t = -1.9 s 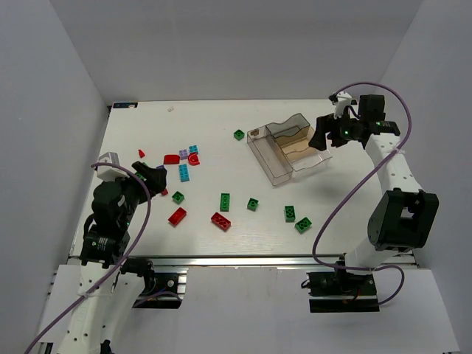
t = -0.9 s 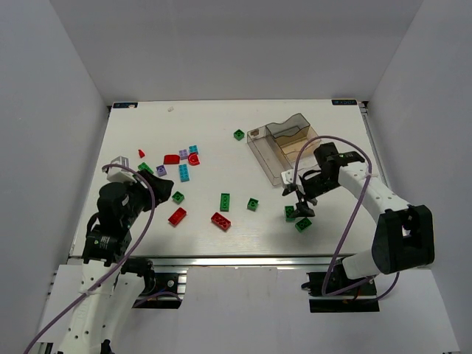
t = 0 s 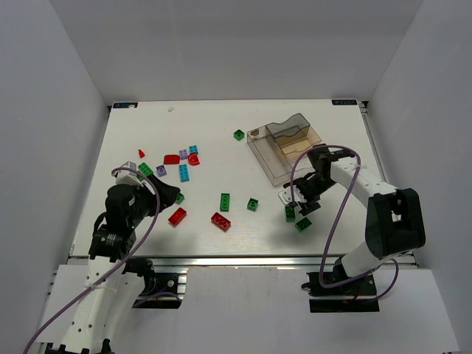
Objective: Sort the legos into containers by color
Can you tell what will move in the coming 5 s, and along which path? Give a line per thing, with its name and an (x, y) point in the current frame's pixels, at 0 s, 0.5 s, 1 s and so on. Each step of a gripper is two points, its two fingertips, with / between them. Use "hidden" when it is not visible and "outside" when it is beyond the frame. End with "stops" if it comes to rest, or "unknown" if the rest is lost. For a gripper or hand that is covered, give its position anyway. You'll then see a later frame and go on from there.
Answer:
green 2x3 lego brick: (303, 225) (303, 225) (303, 225) (303, 225) (304, 226) (302, 211) (290, 149) hidden hidden (260, 148) (260, 148)
robot's left gripper: (163, 196)/(178, 188) (163, 196)/(178, 188) (166, 199)/(180, 191) (165, 201)/(180, 193) (166, 205)/(179, 195) (167, 204)/(180, 195) (179, 197)/(190, 190) (179, 195)/(190, 188) (180, 192)/(191, 184) (182, 189)/(193, 181) (190, 182)/(196, 177)
robot's right gripper: (299, 212)/(288, 197) (299, 211)/(291, 197) (305, 232)/(298, 213) (306, 231)/(299, 213) (304, 230)/(301, 222) (304, 219)/(301, 210) (285, 151)/(290, 145) (275, 129)/(280, 125) (258, 141)/(264, 136) (258, 138)/(266, 131) (273, 159)/(277, 153)

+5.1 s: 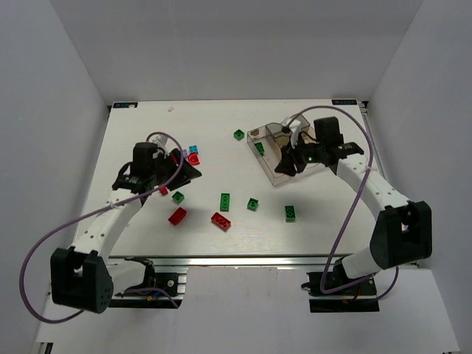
long green 2x4 lego brick: (225, 202) (225, 202) (225, 202) (229, 200) (261, 154) (268, 151) (271, 156) stops
green 2x3 lego brick: (290, 213) (290, 213) (290, 213) (290, 213) (290, 213) (290, 213) (290, 213) (290, 213) (290, 213) (283, 189) (276, 166)
robot's left gripper: (191, 180)/(201, 174) (211, 194)/(227, 193) (217, 200)/(234, 202) (225, 200)/(232, 201) (264, 146)/(272, 145) (263, 149)/(270, 148) (261, 142)/(276, 139) (221, 148)/(238, 145) (206, 186)/(223, 181) (220, 200)/(242, 200) (239, 197)/(259, 201)
robot's right gripper: (275, 170)/(279, 163) (281, 198)/(295, 188) (282, 199)/(295, 189) (283, 202)/(295, 193) (290, 199)/(290, 199) (290, 203)/(294, 200) (287, 210)/(295, 204) (285, 213)/(296, 207) (286, 214)/(293, 211) (276, 188)/(281, 182) (268, 162)/(275, 158)

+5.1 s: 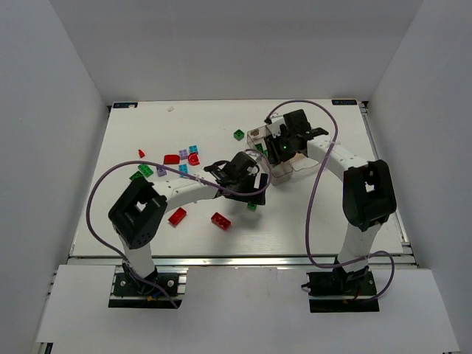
green 2x3 lego brick: (274, 160) (275, 170) stops
small green square lego brick: (252, 204) (252, 204) (253, 201) (262, 180) (272, 159) stops
robot's left gripper: (243, 198)/(264, 203) (248, 202)/(267, 208) (252, 198)/(260, 201) (278, 139)/(287, 140) (268, 153)/(278, 154) (263, 144)/(273, 144) (223, 114)/(236, 104) (229, 133)/(241, 123) (229, 136)/(240, 126) (230, 137)/(240, 128) (233, 137)/(240, 130)
robot's right gripper: (269, 162)/(276, 158) (273, 155)/(284, 151) (284, 151)/(294, 148) (296, 161)/(299, 160) (293, 164)/(302, 159) (292, 165)/(301, 159) (291, 170)/(300, 164) (291, 169)/(299, 163) (291, 169)/(300, 164) (290, 173)/(299, 168) (290, 173)/(299, 169)

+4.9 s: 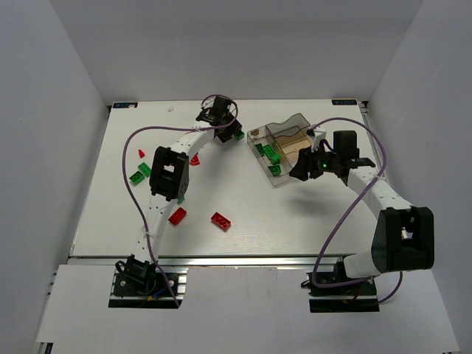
robot's left gripper: (231, 137)/(240, 129) (235, 136)/(240, 131) (237, 134)/(238, 133) (233, 143)/(233, 143) (226, 142)/(237, 136) (233, 135)/(243, 126) (236, 139)/(245, 130) (238, 138)/(242, 133) (241, 135)/(242, 134) (238, 138)/(239, 137) (234, 129)/(234, 129)

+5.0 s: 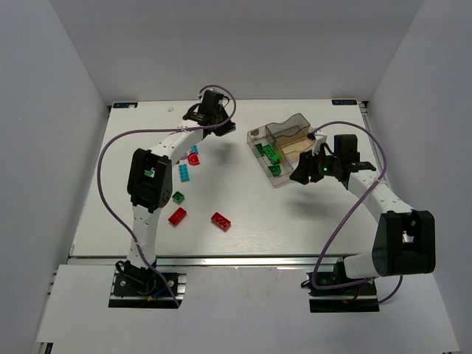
small green square lego brick: hidden (253, 131) (267, 146) (270, 148) (270, 148) (270, 148) (270, 148) (270, 148) (270, 148) (270, 148) hidden
robot's left gripper: (234, 129)/(234, 129) (254, 133)/(254, 133) (257, 140)/(267, 136) (236, 143)/(239, 141) (180, 188)/(198, 179) (157, 202)/(169, 191) (147, 212)/(159, 200) (143, 215)/(155, 202) (142, 215)/(152, 201) (147, 218)/(157, 205) (152, 209)/(170, 193)
robot's right gripper: (290, 176)/(299, 172) (290, 176)/(299, 172) (290, 177)/(299, 172) (276, 173)/(280, 163) (235, 185)/(238, 175) (198, 195)/(206, 183) (181, 205)/(191, 190) (174, 203)/(185, 188) (178, 195)/(183, 189) (206, 189)/(210, 183) (256, 148)/(262, 144)

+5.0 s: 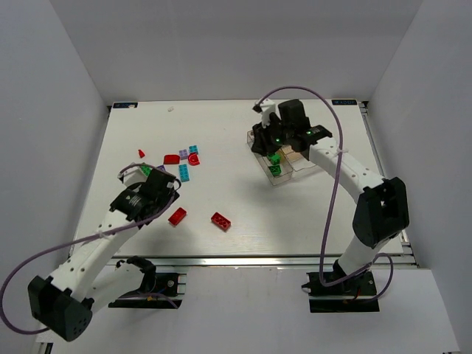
small green square lego brick: hidden (273, 153) (271, 162) stops
green 2x3 lego brick: hidden hidden hidden (137, 178) (138, 177) (149, 172) (172, 161) (196, 149) (244, 138) (267, 137) (264, 141)
robot's left gripper: (152, 211)/(169, 195) (147, 187)/(166, 173) (143, 182)/(154, 171) (131, 188)/(146, 172) (129, 183)/(142, 170) (133, 181)/(141, 173) (137, 176)/(145, 168) (192, 152)/(199, 145) (245, 137)/(253, 132) (263, 137)/(271, 130) (259, 130)/(264, 127)
robot's right gripper: (253, 149)/(259, 144) (272, 154)/(279, 150) (269, 156)/(280, 148) (263, 159)/(271, 145) (263, 160)/(271, 147) (263, 161)/(271, 147) (264, 164)/(271, 151) (265, 162)/(274, 152) (282, 148)/(282, 148) (283, 150)/(284, 150) (278, 155)/(283, 150)

